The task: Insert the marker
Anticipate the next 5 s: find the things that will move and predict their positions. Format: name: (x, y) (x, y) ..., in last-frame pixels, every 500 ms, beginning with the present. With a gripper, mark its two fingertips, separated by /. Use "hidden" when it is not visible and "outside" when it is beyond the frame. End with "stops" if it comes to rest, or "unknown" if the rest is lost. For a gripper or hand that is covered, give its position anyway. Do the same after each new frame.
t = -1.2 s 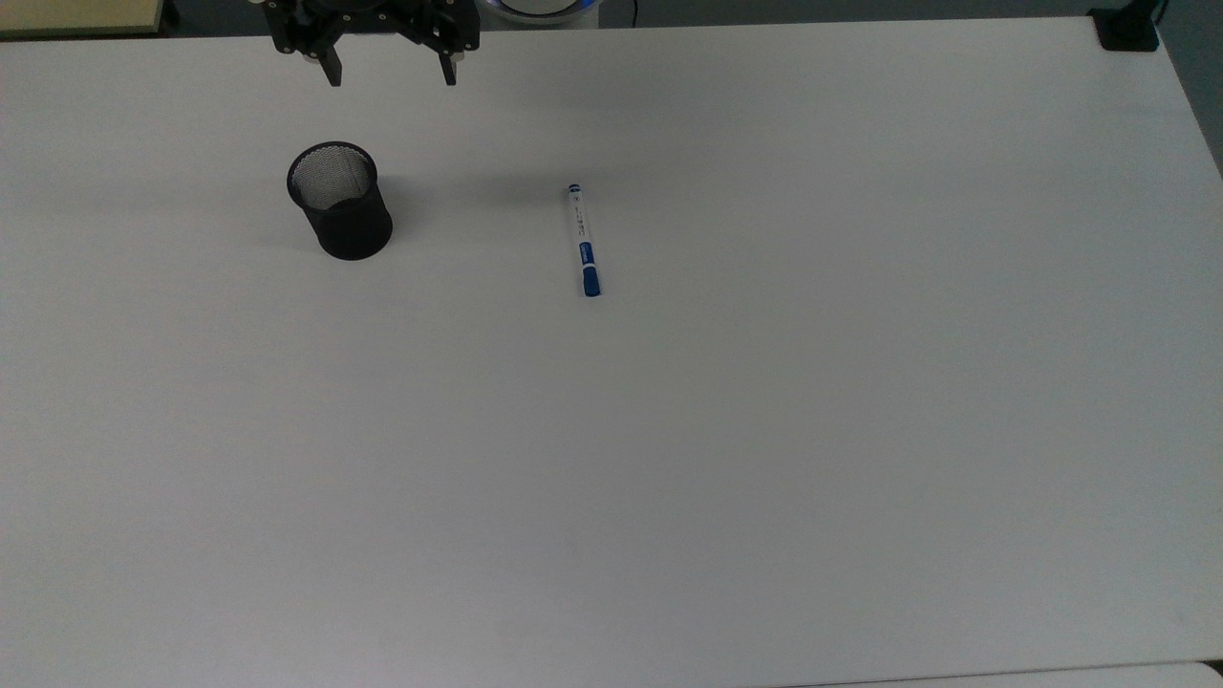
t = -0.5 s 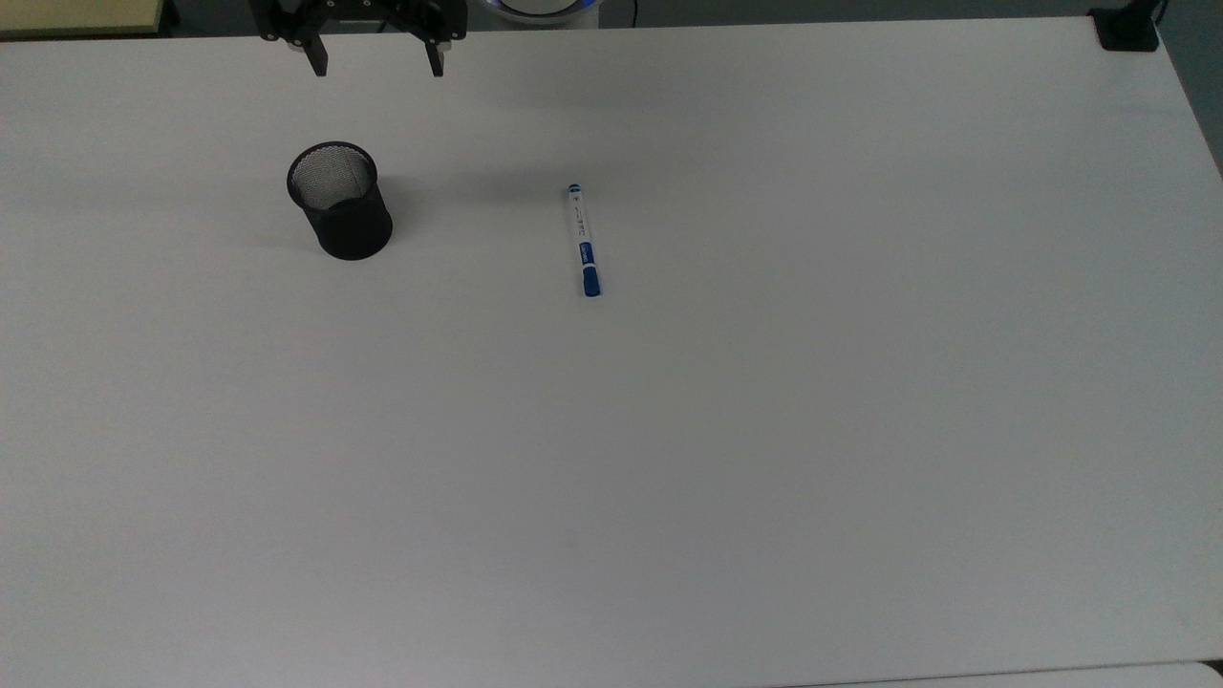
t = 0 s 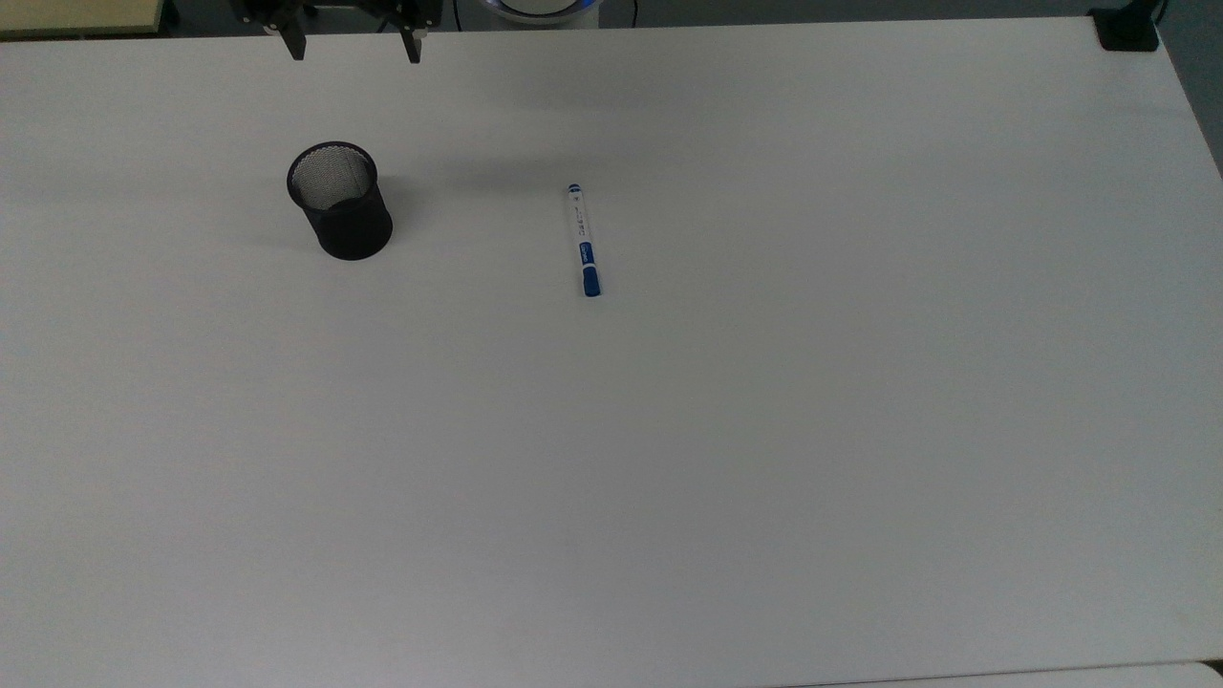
blue and white marker: (585, 241) (585, 241) (585, 241) (585, 241) hidden hidden (585, 243) (549, 230) (412, 192) (321, 185) (302, 190)
gripper: (306, 55)/(412, 58) (296, 44)/(404, 48) (360, 111)/(463, 107) (526, 215)/(607, 199) (565, 265)/(619, 252) (571, 285)/(606, 276) (591, 284)/(604, 280) (577, 279)/(592, 275) (405, 213)/(424, 212) (303, 200)/(322, 201) (288, 219)/(306, 220)

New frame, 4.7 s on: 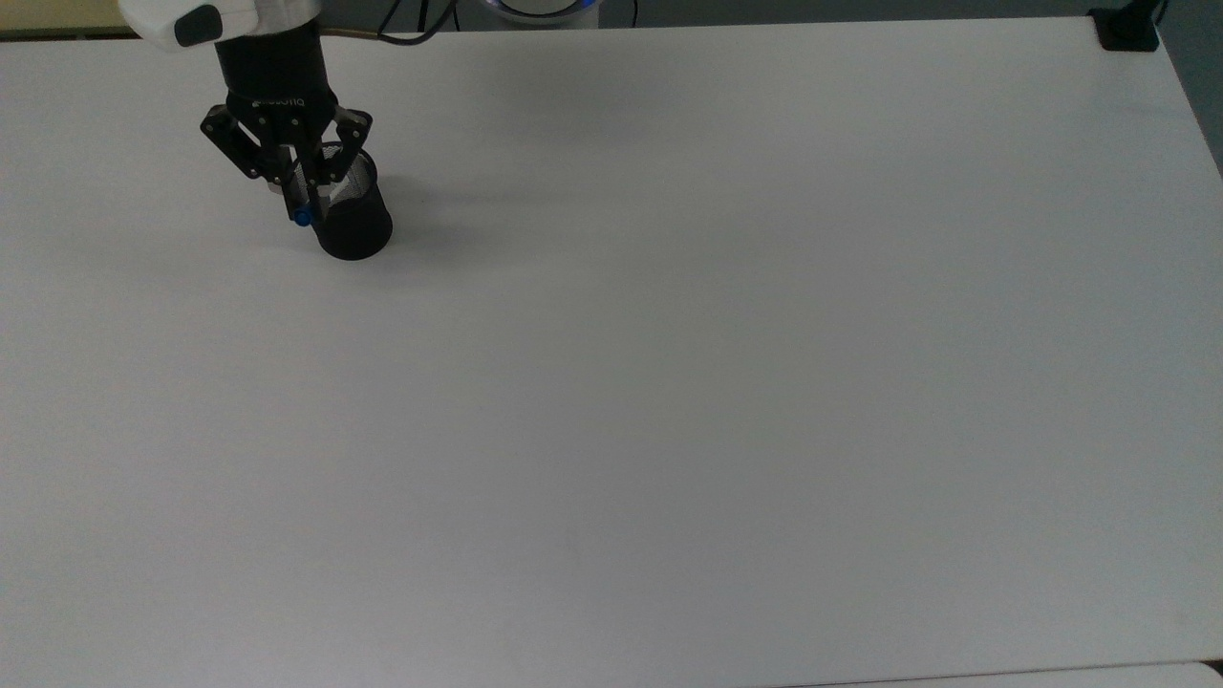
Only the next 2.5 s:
blue and white marker: (304, 191) (300, 189) (298, 188) (333, 205) (344, 210) (344, 210)
gripper: (300, 216)/(318, 217) (288, 217)/(305, 218) (289, 215)/(309, 215) (267, 172)/(346, 170) (340, 83)/(437, 73) (392, 63)/(496, 62)

